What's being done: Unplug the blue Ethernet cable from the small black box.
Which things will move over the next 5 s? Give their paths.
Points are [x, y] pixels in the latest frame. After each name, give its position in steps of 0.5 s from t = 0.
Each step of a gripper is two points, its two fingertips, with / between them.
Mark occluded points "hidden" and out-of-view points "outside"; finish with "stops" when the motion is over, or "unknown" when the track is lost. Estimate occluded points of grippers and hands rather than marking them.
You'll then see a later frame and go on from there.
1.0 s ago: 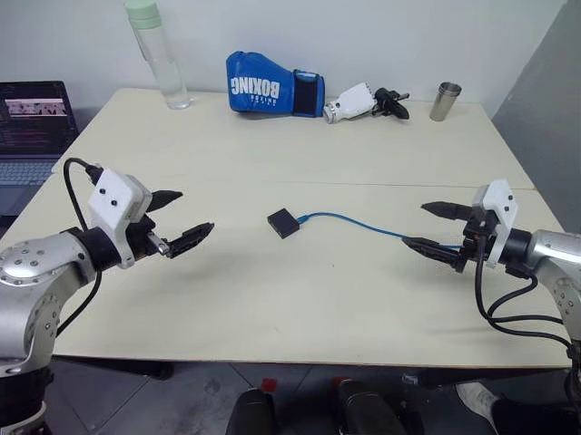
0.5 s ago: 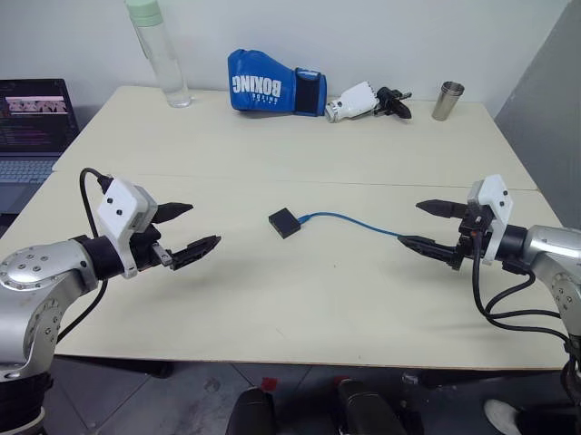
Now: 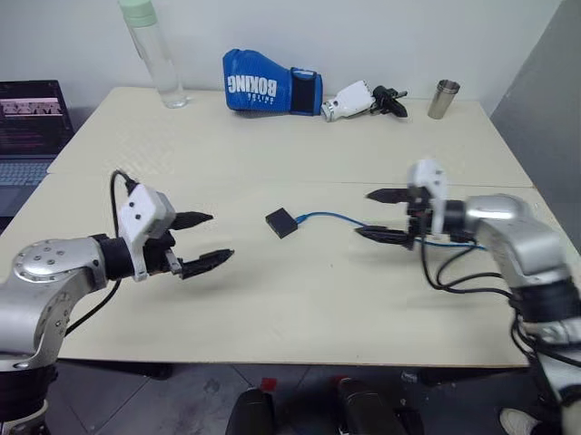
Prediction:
small black box: [282, 223] [282, 223] [282, 223] [280, 222] [286, 225] [311, 235] [317, 236] [310, 219] [287, 214] [268, 219] [269, 221]
blue Ethernet cable: [416, 238] [416, 238] [416, 238] [412, 242] [414, 254] [432, 267] [438, 270] [433, 262] [417, 249] [400, 245] [401, 246]
left gripper: [213, 217]/[234, 251] [235, 225]/[252, 261] [239, 225]/[257, 261] [240, 223]/[258, 259] [243, 225]/[260, 261] [253, 236]/[269, 273] [254, 243]/[269, 278] [247, 234]/[267, 257] [259, 224]/[276, 238] [274, 217]/[286, 229] [272, 219]/[279, 227]
right gripper: [366, 196]/[355, 230] [320, 207]/[312, 237] [314, 204]/[305, 231] [313, 213]/[306, 230] [319, 229]/[316, 236] [337, 238]/[333, 247] [338, 239]/[335, 247] [331, 224]/[328, 231] [310, 213]/[311, 220] [292, 216]/[295, 224] [292, 216]/[295, 224]

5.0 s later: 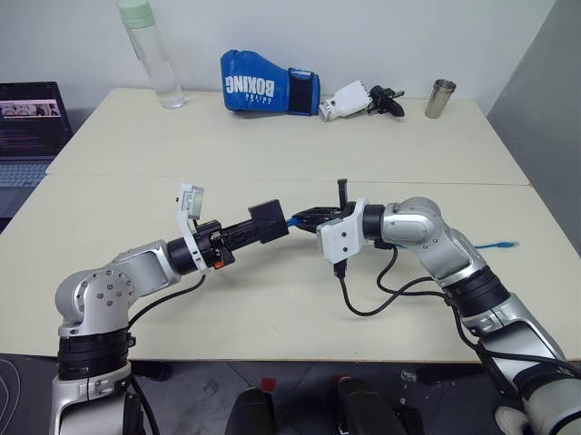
small black box: [269, 221] [270, 229] [277, 228] [282, 228] [284, 229] [284, 230] [284, 232] [269, 229] [259, 228] [261, 227] [231, 199]
blue Ethernet cable: [401, 246] [403, 248] [406, 251] [408, 252] [409, 252] [409, 253] [409, 255] [413, 253] [422, 253] [421, 244] [421, 244]
left gripper: [272, 219]/[279, 227] [277, 228]/[281, 237] [282, 227]/[285, 238] [285, 226]/[287, 239] [288, 227]/[290, 240] [288, 228]/[290, 241] [288, 230]/[289, 243] [273, 226]/[274, 239] [263, 226]/[266, 237] [264, 224]/[267, 235] [230, 194]/[241, 205]
right gripper: [292, 216]/[295, 224] [300, 222]/[305, 246] [300, 225]/[300, 246] [299, 227]/[297, 246] [299, 229]/[294, 249] [300, 231]/[297, 250] [300, 237]/[298, 247] [322, 247]/[320, 256] [351, 206]/[349, 212] [369, 187]/[351, 196] [312, 193]/[299, 223]

